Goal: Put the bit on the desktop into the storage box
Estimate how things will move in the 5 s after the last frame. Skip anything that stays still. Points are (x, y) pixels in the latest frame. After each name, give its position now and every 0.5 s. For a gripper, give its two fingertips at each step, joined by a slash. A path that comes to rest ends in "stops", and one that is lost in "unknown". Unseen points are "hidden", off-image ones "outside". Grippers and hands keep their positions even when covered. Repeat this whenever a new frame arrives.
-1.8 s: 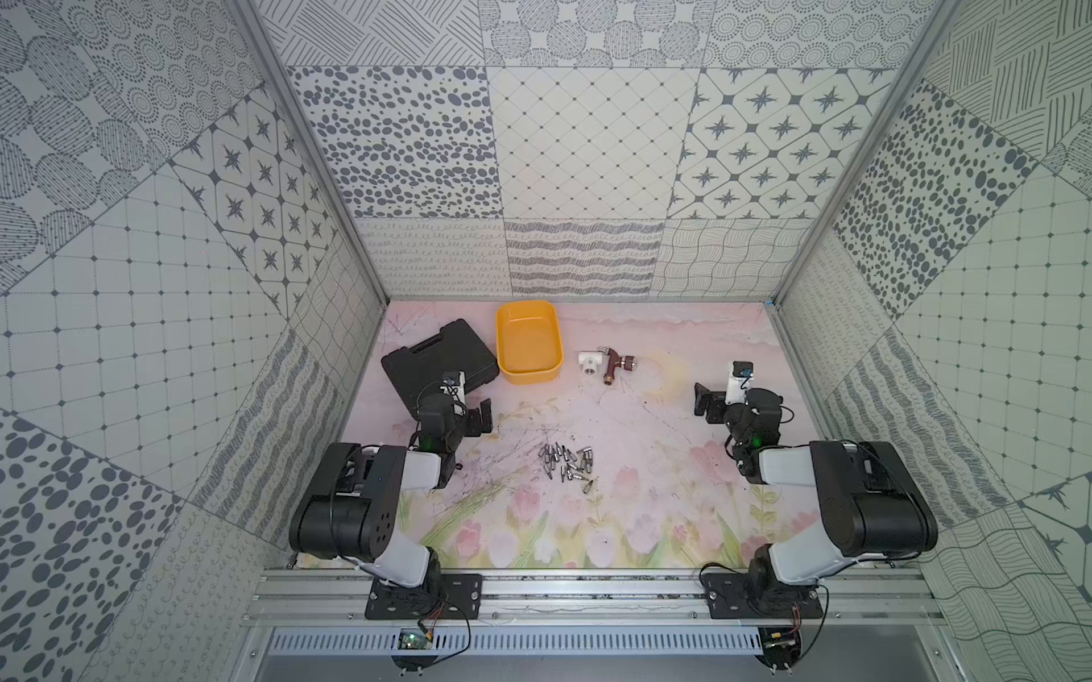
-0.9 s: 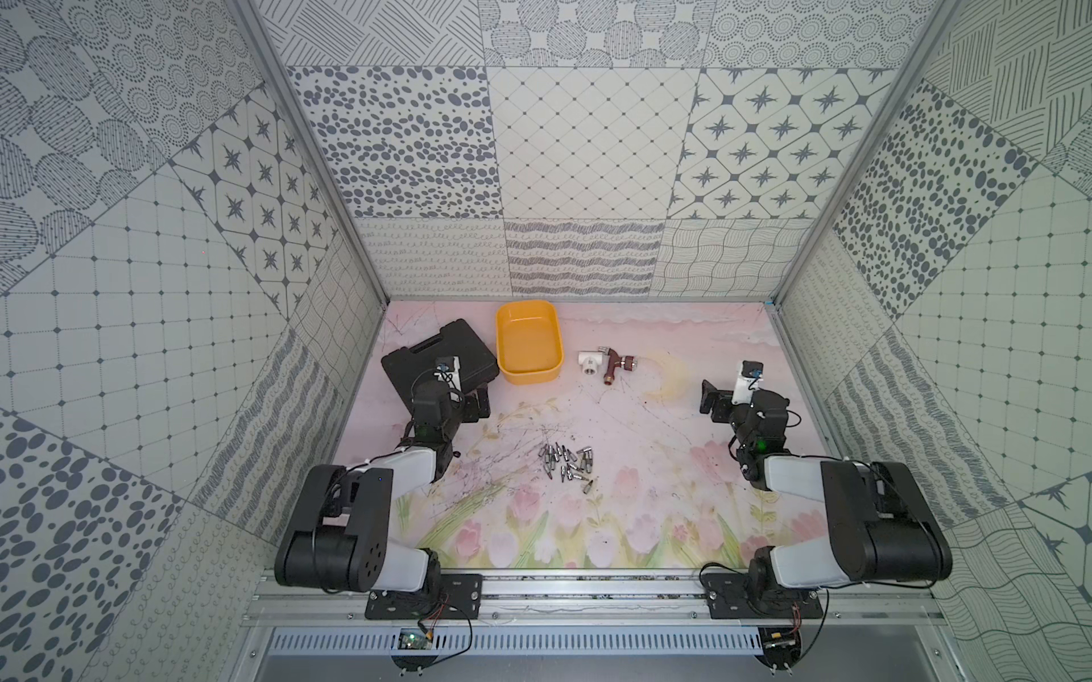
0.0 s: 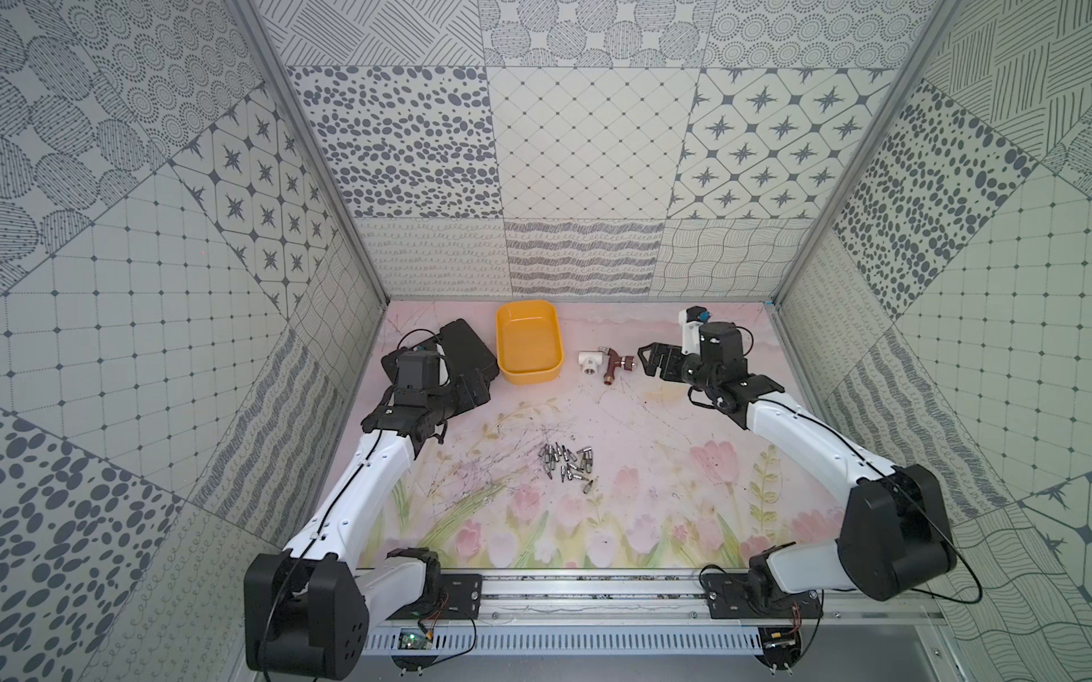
yellow storage box: (529, 341) (529, 341) (529, 341) (529, 341) (527, 344) (537, 351) (556, 373) (558, 380) stops
left gripper: (483, 377)/(488, 401) (494, 398)/(504, 421) (502, 409)/(513, 433) (505, 411)/(515, 435) (505, 411)/(515, 435) (503, 409)/(514, 433) (500, 404)/(512, 428) (499, 403)/(511, 427) (499, 410)/(511, 435) (502, 420)/(514, 445) (503, 423)/(517, 447)
right gripper: (640, 350)/(647, 373) (596, 339)/(598, 359) (565, 335)/(566, 354) (557, 340)/(559, 355) (560, 348)/(561, 355) (570, 355)/(572, 361) (589, 377)/(590, 384) (592, 383)/(594, 392) (595, 401)/(600, 416) (587, 442)/(595, 464) (577, 472)/(585, 494)

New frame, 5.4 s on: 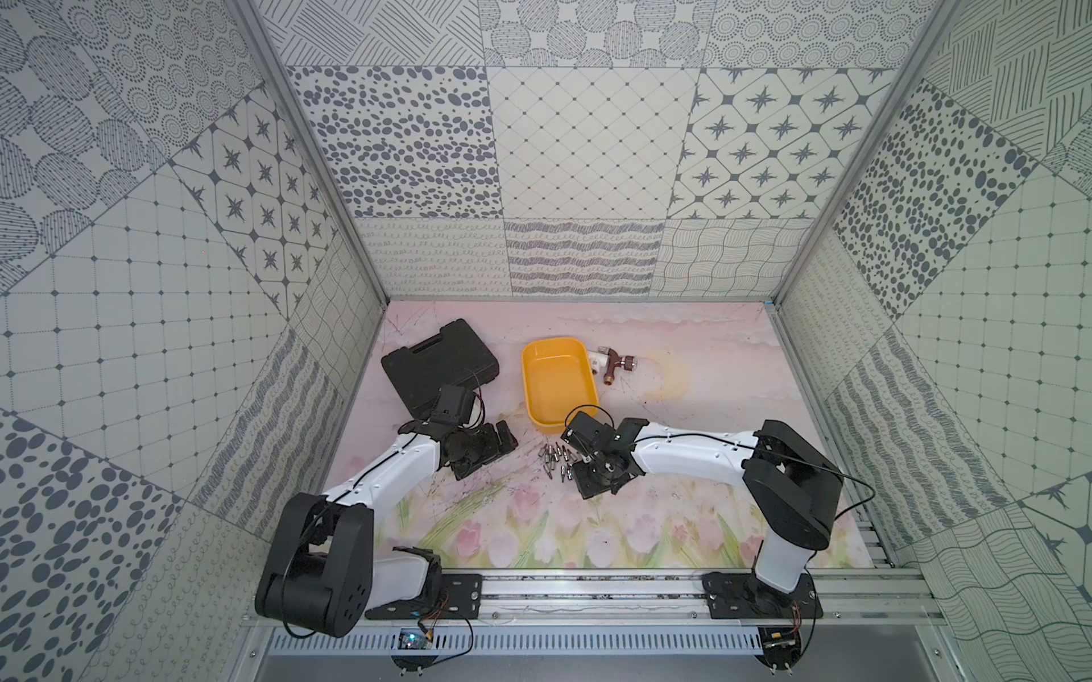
left gripper: (503, 423)/(517, 447) (503, 422)/(515, 446) (503, 420)/(516, 444) (503, 416)/(516, 441) (503, 414)/(515, 440) (501, 415)/(514, 441) (503, 424)/(516, 450) (518, 440)/(527, 467) (536, 450)/(539, 479) stops
right gripper: (577, 477)/(585, 496) (577, 480)/(584, 496) (580, 485)/(586, 496) (584, 489)/(588, 497) (583, 475)/(587, 482) (577, 438)/(580, 445) (562, 391)/(566, 398) (558, 385)/(562, 392) (561, 392)/(565, 401) (561, 387)/(566, 399) (575, 378)/(580, 398)

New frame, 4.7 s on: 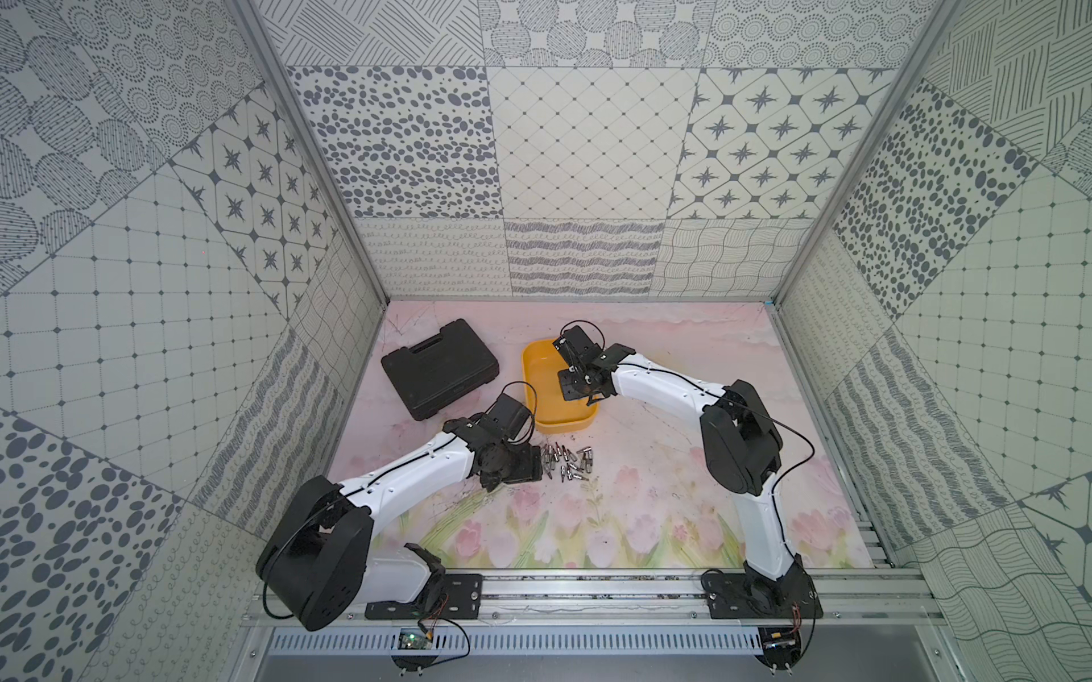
left gripper: (539, 447)/(541, 477) (544, 448)/(545, 479) (553, 450)/(553, 480) (560, 455)/(559, 481) (561, 459)/(560, 479) (558, 463)/(557, 476) (554, 466)/(553, 476) (553, 468)/(553, 476) (550, 468)/(550, 474) (547, 451)/(547, 458) (555, 434)/(555, 441)
right gripper: (561, 385)/(567, 399) (583, 373)/(588, 398) (619, 365)/(622, 396) (644, 363)/(643, 396) (647, 363)/(647, 396) stops

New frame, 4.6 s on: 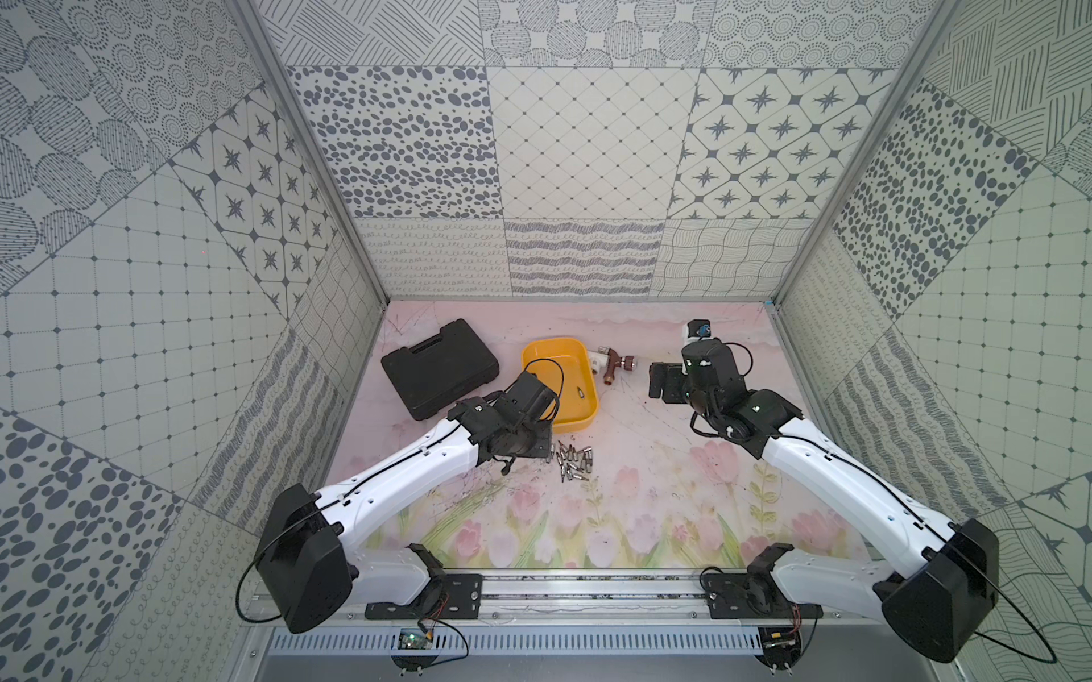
left gripper: (546, 447)/(546, 454) (558, 431)/(558, 438) (569, 415)/(569, 422) (578, 402)/(578, 409) (580, 401)/(578, 409) (580, 394)/(578, 407) (557, 397)/(557, 411) (536, 411)/(536, 426) (524, 449)/(523, 469) (532, 464)/(529, 486) (543, 459)/(539, 482)
right gripper: (652, 365)/(650, 397) (655, 367)/(653, 399) (658, 370)/(656, 401) (660, 372)/(659, 402) (659, 372)/(657, 402) (648, 379)/(655, 409) (638, 388)/(648, 417) (628, 397)/(642, 425) stops

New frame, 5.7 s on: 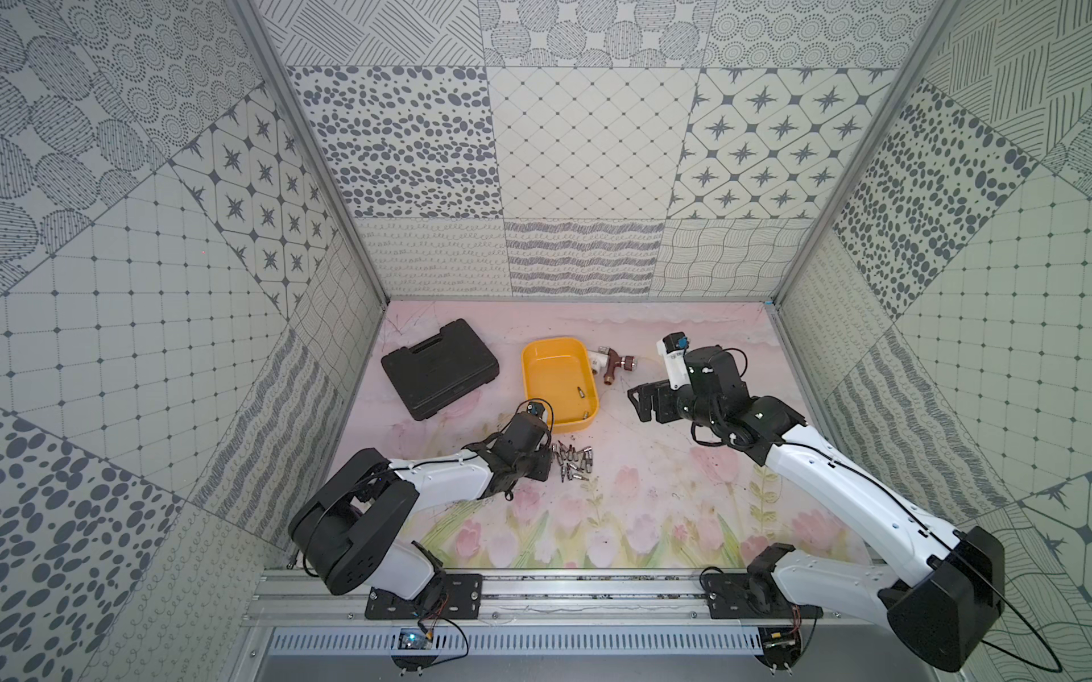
left gripper: (551, 455)/(546, 477) (553, 456)/(547, 476) (553, 460)/(549, 473) (553, 464)/(549, 471) (551, 466)/(547, 473) (548, 461)/(545, 468) (558, 436)/(555, 443) (573, 409)/(571, 416) (580, 403)/(578, 410) stops

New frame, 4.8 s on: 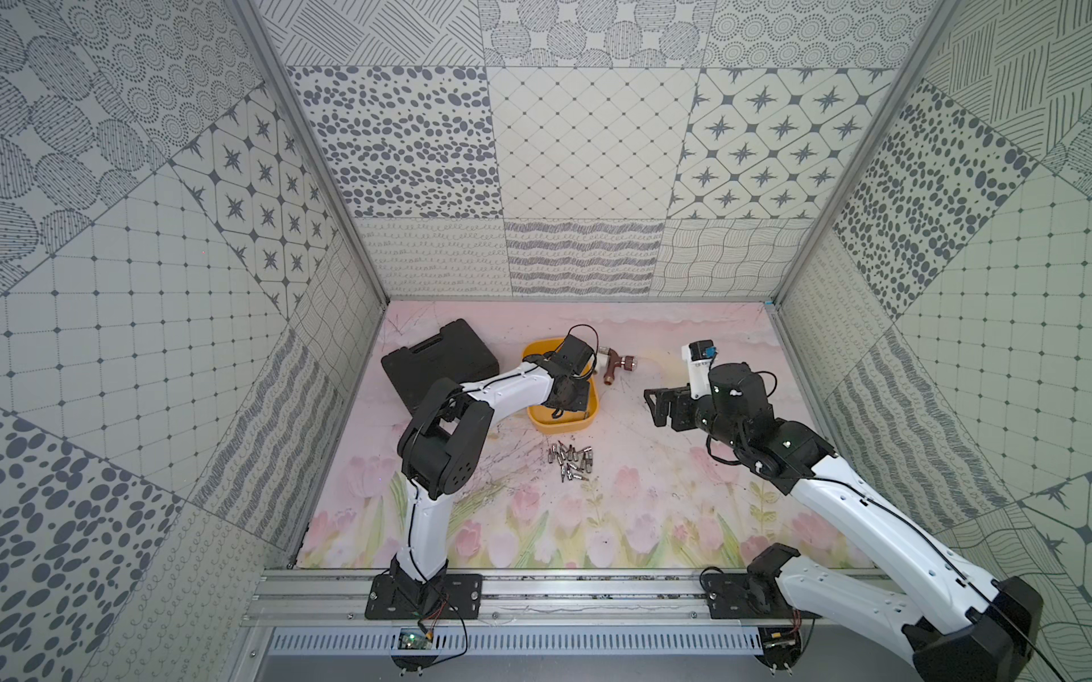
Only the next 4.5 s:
left gripper: (584, 402)/(582, 409) (585, 396)/(582, 407) (576, 409)/(573, 427) (557, 440)/(552, 463) (551, 458)/(544, 481) (554, 464)/(547, 486) (561, 464)/(554, 485) (565, 464)/(559, 483) stops

